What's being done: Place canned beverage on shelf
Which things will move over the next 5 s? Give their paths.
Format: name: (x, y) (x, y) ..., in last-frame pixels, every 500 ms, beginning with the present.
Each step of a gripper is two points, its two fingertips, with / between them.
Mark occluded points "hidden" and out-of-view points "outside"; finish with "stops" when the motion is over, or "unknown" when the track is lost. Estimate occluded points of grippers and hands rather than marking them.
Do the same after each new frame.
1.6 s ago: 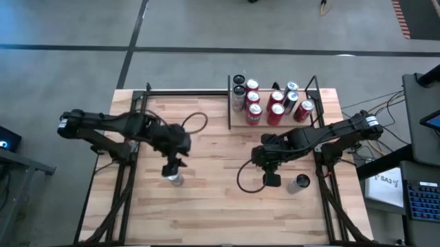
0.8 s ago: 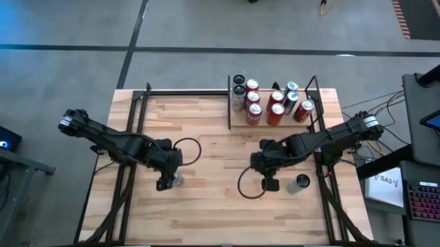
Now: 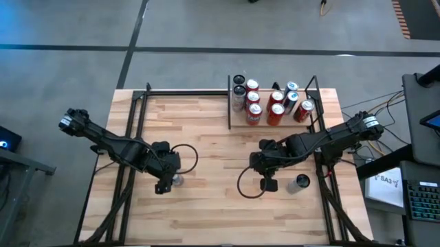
slim blue and silver can: (175, 178) (175, 178) (175, 178) (175, 178) (175, 178) (175, 178) (175, 178) (175, 178) (184, 182) (200, 182) (213, 179)
robot's left gripper: (173, 163)/(174, 179) (170, 163)/(171, 179) (171, 165)/(172, 181) (172, 165)/(173, 180) (172, 165)/(173, 181) (172, 166)/(173, 182) (173, 168)/(174, 183) (174, 168)/(175, 180) (178, 170)/(178, 181) (196, 173)/(195, 185) (212, 172)/(209, 183)
robot's right gripper: (257, 171)/(257, 171) (257, 171)/(257, 171) (256, 171)/(256, 171) (256, 171)/(256, 171) (256, 171)/(256, 171) (256, 171)/(256, 171) (256, 171)/(256, 171) (255, 172)/(255, 172) (249, 177)/(249, 177) (231, 181)/(231, 181) (230, 180)/(230, 180)

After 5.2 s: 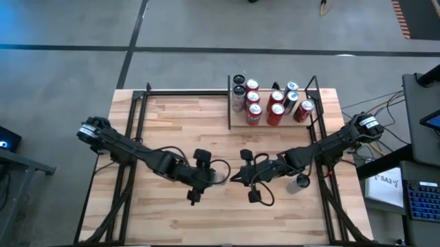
slim blue and silver can: (217, 177) (220, 177) (223, 176) (226, 175) (229, 175) (230, 174) (230, 173) (234, 166) (253, 150) (270, 134) (285, 121)
robot's left gripper: (214, 171)/(212, 183) (216, 169)/(214, 181) (220, 169)/(218, 181) (221, 169)/(219, 181) (224, 168)/(221, 180) (227, 166)/(225, 178) (228, 166)/(225, 178) (229, 161)/(225, 176) (233, 152)/(230, 167) (236, 127)/(237, 143) (226, 103)/(229, 118)
robot's right gripper: (230, 180)/(230, 180) (231, 181)/(230, 174) (231, 181)/(230, 169) (231, 183)/(230, 170) (228, 183)/(227, 165) (226, 182)/(225, 164) (226, 179)/(225, 166) (232, 172)/(232, 160) (249, 156)/(250, 145) (267, 127)/(273, 119) (277, 123)/(285, 117)

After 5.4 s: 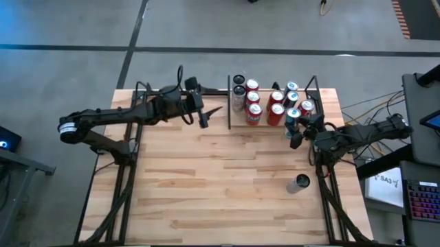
robot's left gripper: (218, 91)/(222, 106) (214, 84)/(219, 99) (211, 79)/(216, 93) (210, 76)/(216, 90) (209, 75)/(215, 89) (208, 73)/(214, 87) (208, 73)/(214, 87) (207, 72)/(213, 86) stops

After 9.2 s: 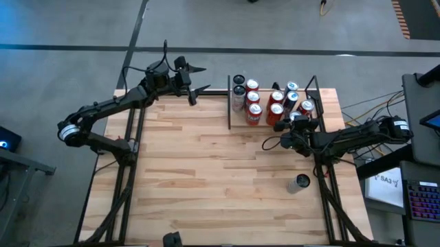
robot's right gripper: (287, 110)/(295, 109) (286, 108)/(295, 107) (286, 107)/(295, 107) (287, 106)/(296, 106) (288, 105)/(297, 105) (288, 105)/(297, 105) (288, 105)/(298, 105) (288, 105)/(298, 105) (288, 104)/(298, 104) (287, 102)/(298, 101) (287, 98)/(298, 98)

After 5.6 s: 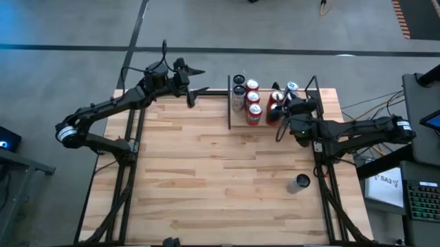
robot's left gripper: (205, 73)/(209, 87) (209, 85)/(211, 100) (213, 98)/(215, 113) (216, 109)/(217, 124) (218, 113)/(219, 129) (220, 113)/(221, 128) (221, 113)/(222, 129) (220, 109)/(222, 125) stops
robot's right gripper: (278, 95)/(289, 92) (264, 111)/(270, 106) (269, 130)/(272, 128) (284, 139)/(285, 138) (298, 140)/(299, 139) (299, 136)/(300, 135) (300, 132)/(301, 132) (298, 123)/(299, 122) (297, 119)/(299, 118) stops

